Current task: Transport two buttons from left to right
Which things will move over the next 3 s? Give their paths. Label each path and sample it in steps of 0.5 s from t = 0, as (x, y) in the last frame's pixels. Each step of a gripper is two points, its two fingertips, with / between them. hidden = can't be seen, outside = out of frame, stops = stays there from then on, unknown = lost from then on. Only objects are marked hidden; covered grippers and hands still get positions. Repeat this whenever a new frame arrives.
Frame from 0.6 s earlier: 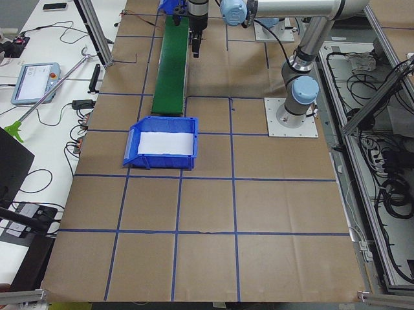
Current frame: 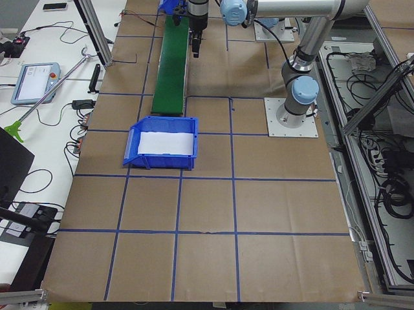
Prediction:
robot's right gripper: (180, 0)/outside outside outside outside outside stops

